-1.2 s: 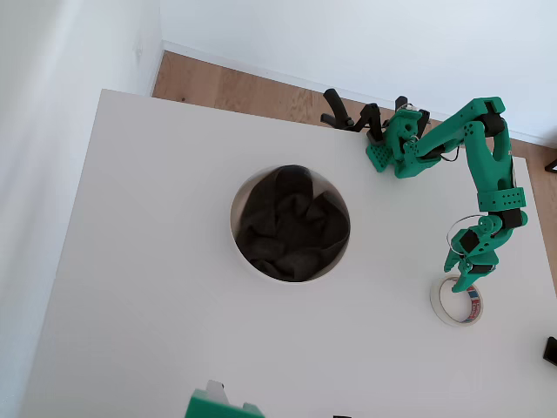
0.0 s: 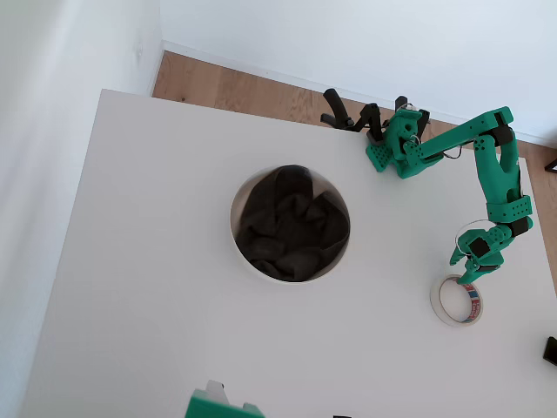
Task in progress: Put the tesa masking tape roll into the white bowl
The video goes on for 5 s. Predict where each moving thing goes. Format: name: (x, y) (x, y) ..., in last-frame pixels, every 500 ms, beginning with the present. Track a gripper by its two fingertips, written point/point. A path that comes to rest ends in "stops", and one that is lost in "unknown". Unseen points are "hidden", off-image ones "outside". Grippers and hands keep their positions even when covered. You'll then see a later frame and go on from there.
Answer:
masking tape roll: (457, 300) (470, 298) (484, 295) (477, 283) (390, 236) (304, 190) (284, 201) (279, 213) (271, 223) stops
gripper: (451, 269)/(455, 282) (447, 265)/(450, 274) (450, 264)/(451, 267) (485, 268)/(486, 271) (421, 227)/(421, 228) (312, 173)/(311, 173) (297, 196)/(295, 196) (298, 206)/(295, 207) (297, 207)/(293, 208) (300, 213)/(300, 213) (314, 213)/(314, 213)

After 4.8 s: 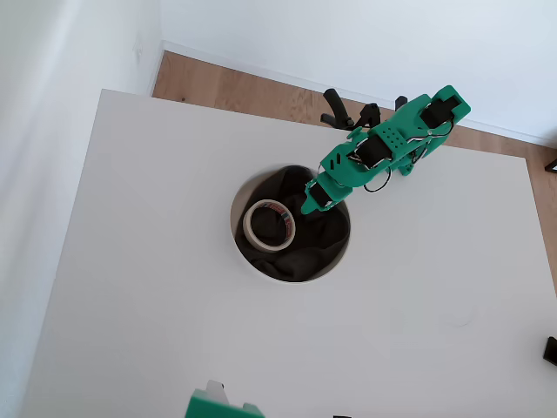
gripper: (303, 214)/(303, 214) (387, 227)/(387, 227) (450, 222)/(450, 222) (418, 216)/(418, 216) stops

